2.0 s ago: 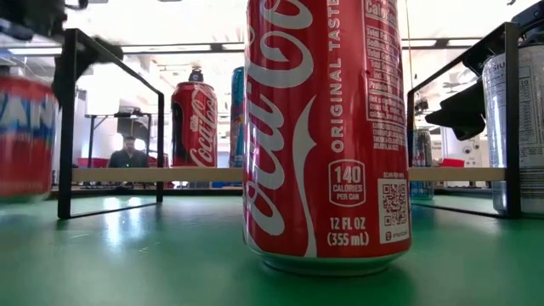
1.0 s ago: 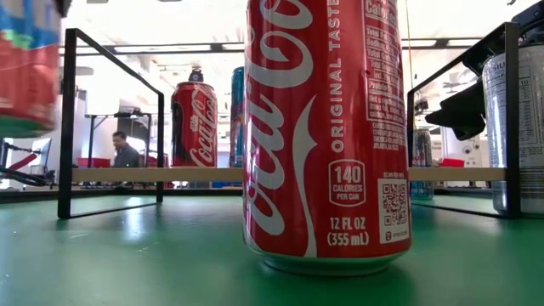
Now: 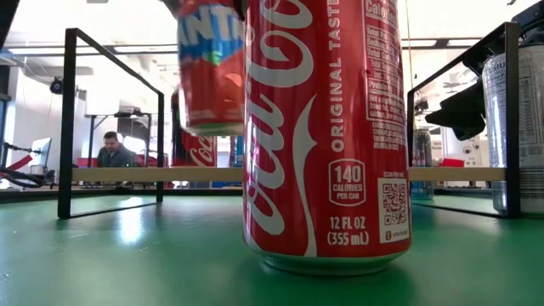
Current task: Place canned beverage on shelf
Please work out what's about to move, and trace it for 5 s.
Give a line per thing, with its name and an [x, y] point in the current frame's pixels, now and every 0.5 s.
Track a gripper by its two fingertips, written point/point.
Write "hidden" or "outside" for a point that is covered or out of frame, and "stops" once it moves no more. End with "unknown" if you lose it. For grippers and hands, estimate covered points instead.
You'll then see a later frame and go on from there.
red Fanta can: [213, 63] [225, 94] [243, 105] [244, 105] [245, 106] [243, 106] [243, 106] [240, 105] hidden hidden hidden
left gripper: [178, 20]/[244, 20] [197, 51]/[258, 53] [216, 70]/[274, 70] [214, 79]/[275, 78] [212, 88]/[277, 86] [207, 88]/[281, 85] [202, 108]/[279, 105] [212, 107]/[274, 104] [239, 105]/[299, 103] [266, 104]/[324, 102] [280, 109]/[336, 107]

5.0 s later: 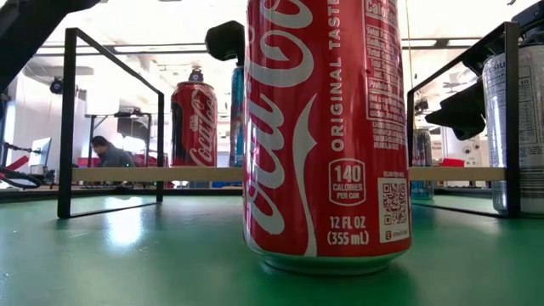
left gripper: [280, 109]/[336, 107] [285, 110]/[338, 109] [284, 107]/[338, 105] [283, 103]/[339, 102] [282, 102]/[340, 101] [286, 106]/[341, 104] [286, 107]/[341, 105] [289, 108]/[342, 106] [292, 110]/[342, 108] stops

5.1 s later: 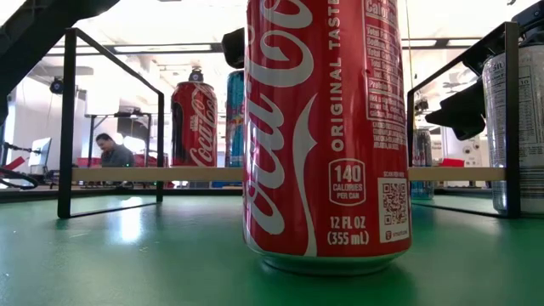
left gripper: [292, 113]/[342, 111] [292, 111]/[342, 110] [291, 112]/[342, 110] [284, 107]/[343, 105] [283, 107]/[343, 105] [288, 104]/[344, 102] [288, 103]/[346, 101] [266, 86]/[329, 84] [244, 70]/[312, 67] [225, 70]/[293, 67] [207, 74]/[276, 70]

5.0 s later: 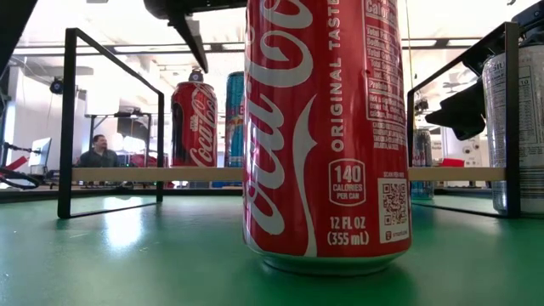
left gripper: [207, 73]/[275, 70] [214, 83]/[278, 80] [221, 89]/[282, 86] [225, 95]/[277, 91] [229, 96]/[269, 93] [233, 95]/[272, 93] [232, 92]/[276, 90] [223, 70]/[282, 66] [207, 23]/[275, 17] outside outside

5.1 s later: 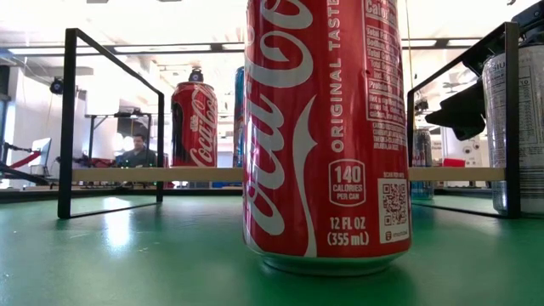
red Coca-Cola Original Taste can: [326, 121] [326, 121] [326, 121] [327, 121] [329, 120] [332, 120] [313, 125] [246, 107] [211, 83] [177, 67] [158, 86]
left gripper: outside outside [230, 52]/[389, 24] [257, 52]/[399, 26] [257, 58]/[399, 31] [258, 63]/[398, 36] [245, 71]/[374, 48] [189, 44]/[313, 31] [166, 36]/[263, 29] [142, 35]/[218, 33] [126, 61]/[195, 55]

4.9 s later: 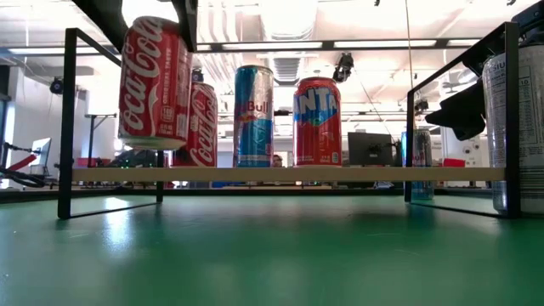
red Coca-Cola Original Taste can: [156, 83] [165, 95] [166, 104] [167, 109] stops
left gripper: [124, 58]/[194, 52] [133, 72]/[201, 66] [137, 85]/[201, 78] [139, 90]/[204, 82] [140, 88]/[210, 78] [130, 58]/[210, 48] outside [51, 54]/[97, 25] [65, 91]/[98, 60] [0, 55]/[37, 46] outside

